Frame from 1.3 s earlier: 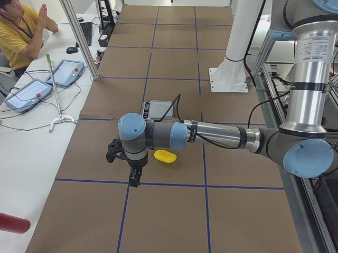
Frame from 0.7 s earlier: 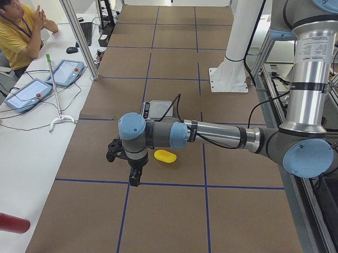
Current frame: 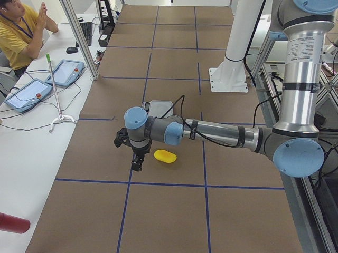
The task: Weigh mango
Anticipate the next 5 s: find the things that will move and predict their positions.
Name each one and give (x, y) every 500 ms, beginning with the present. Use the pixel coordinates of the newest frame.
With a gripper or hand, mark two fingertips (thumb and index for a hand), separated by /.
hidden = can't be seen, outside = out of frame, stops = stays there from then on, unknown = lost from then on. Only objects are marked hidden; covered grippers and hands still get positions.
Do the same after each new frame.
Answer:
yellow mango: (165, 156) (165, 156) (165, 154) (164, 147) (162, 141) (161, 128) (160, 115) (158, 104) stops
black robot gripper: (136, 171)/(138, 167) (146, 164)/(148, 160) (154, 157)/(156, 154) (156, 152)/(158, 149) (158, 147)/(160, 143) (158, 134)/(159, 131) (157, 121)/(158, 118) (156, 110)/(157, 107) (151, 109)/(152, 105) (143, 143)/(144, 139) (135, 177)/(137, 173)
human hand on the left: (38, 14)/(42, 6) (37, 15)/(41, 7) (37, 15)/(40, 7) (37, 14)/(41, 6) (38, 14)/(42, 6) (36, 14)/(39, 6) (34, 13)/(37, 5) (33, 13)/(35, 5) (36, 14)/(40, 6) (35, 14)/(37, 5) (33, 13)/(35, 4)
human hand on the right: (40, 11)/(43, 3) (40, 8)/(43, 1) (40, 7)/(43, 0) (40, 9)/(43, 2) (40, 11)/(43, 4) (39, 13)/(42, 6) (38, 14)/(41, 9) (38, 15)/(40, 11) (39, 12)/(41, 5) (37, 11)/(39, 3) (36, 9)/(38, 1)

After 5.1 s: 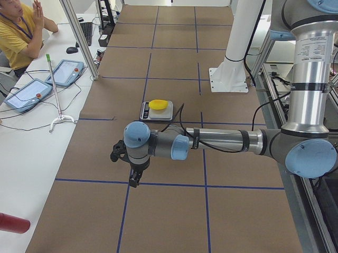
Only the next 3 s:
black robot gripper: (133, 187)/(135, 183) (140, 193)/(142, 189) (146, 197)/(147, 192) (145, 195)/(146, 190) (144, 193)/(146, 188) stops

